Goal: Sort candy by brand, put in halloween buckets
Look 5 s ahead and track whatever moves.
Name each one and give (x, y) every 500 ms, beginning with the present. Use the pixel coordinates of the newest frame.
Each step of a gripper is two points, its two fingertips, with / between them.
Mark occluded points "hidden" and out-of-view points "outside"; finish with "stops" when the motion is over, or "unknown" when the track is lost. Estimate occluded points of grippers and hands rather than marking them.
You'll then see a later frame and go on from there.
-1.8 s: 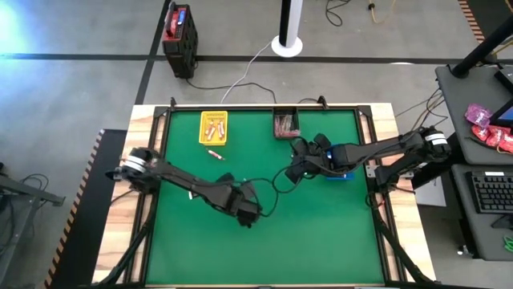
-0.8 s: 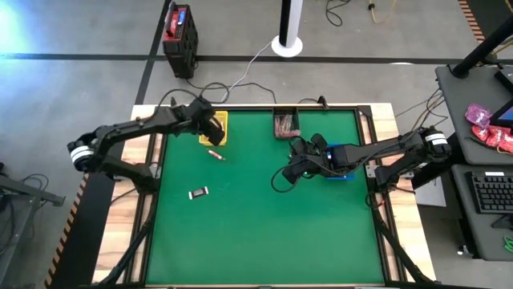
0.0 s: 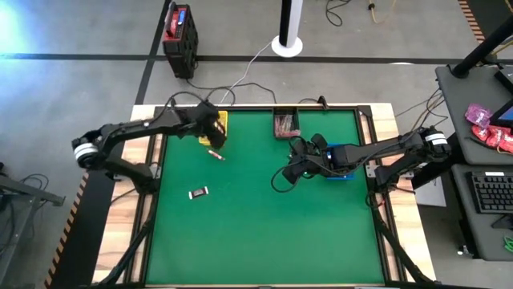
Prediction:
brown mini chocolate bar: (198, 193) hidden (198, 193) (200, 193) (202, 193) (211, 191) (226, 189) hidden hidden hidden hidden
robot's left gripper: (213, 127)/(218, 131) (210, 181)/(210, 189) (200, 187)/(202, 193) (199, 188)/(201, 197) (201, 193)/(202, 197) (216, 191)/(216, 193) (227, 191)/(227, 191) (228, 191)/(228, 191) (229, 190)/(229, 190) (226, 176)/(227, 182) (225, 171)/(227, 177)
robot's right gripper: (288, 156)/(294, 149) (288, 157)/(294, 150) (287, 161)/(293, 154) (284, 163)/(290, 155) (284, 163)/(290, 155) (284, 163)/(289, 156) (256, 192)/(257, 182) (235, 194)/(235, 184) (230, 193)/(230, 192) (297, 153)/(297, 152) (332, 148)/(335, 147)

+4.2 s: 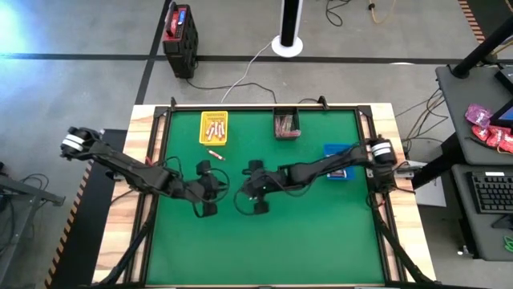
robot's left gripper: (228, 186)/(228, 188) (225, 172)/(227, 178) (227, 174)/(228, 180) (227, 168)/(227, 174) (221, 161)/(221, 166) (221, 157)/(220, 162) (220, 157)/(219, 161) (219, 160)/(218, 164) (221, 169)/(221, 169) (238, 170)/(238, 170) (256, 168)/(256, 168)
robot's right gripper: (242, 189)/(241, 188) (321, 145)/(321, 145) (332, 150)/(338, 147) (309, 149)/(317, 144) (307, 150)/(315, 145) (307, 150)/(315, 145) (309, 152)/(317, 147) (308, 153)/(315, 148) (306, 156)/(314, 151) (283, 168)/(288, 160) (259, 176)/(262, 166)

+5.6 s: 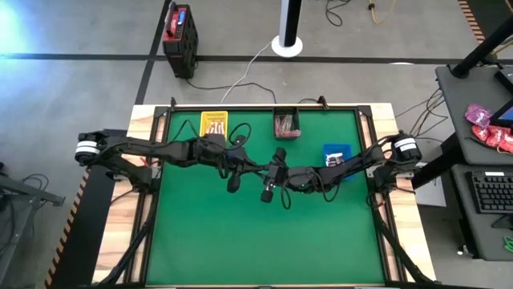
red and white candy roll: hidden (258, 166) (238, 147) (218, 128) hidden (213, 129) stops
robot's left gripper: (261, 170)/(261, 170) (258, 160)/(257, 167) (232, 139)/(233, 151) (217, 136)/(218, 148) (218, 137)/(219, 149) (219, 142)/(220, 153) (215, 159)/(212, 171) (188, 158)/(185, 170) (194, 159)/(192, 171) (198, 160)/(197, 171) (199, 160)/(197, 171)
robot's right gripper: (251, 168)/(252, 167) (251, 168)/(252, 166) (231, 143)/(231, 142) (213, 128)/(214, 127) (208, 131)/(210, 127) (216, 135)/(220, 128) (254, 167)/(255, 159) (293, 160)/(294, 154) (316, 163)/(317, 158) (328, 163)/(329, 160) (325, 164)/(326, 161)

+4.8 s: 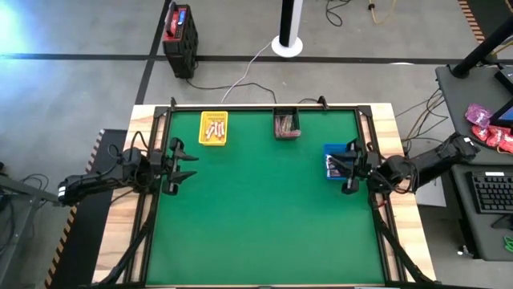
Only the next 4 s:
robot's right gripper: (327, 159)/(327, 156) (321, 176)/(321, 173) stops

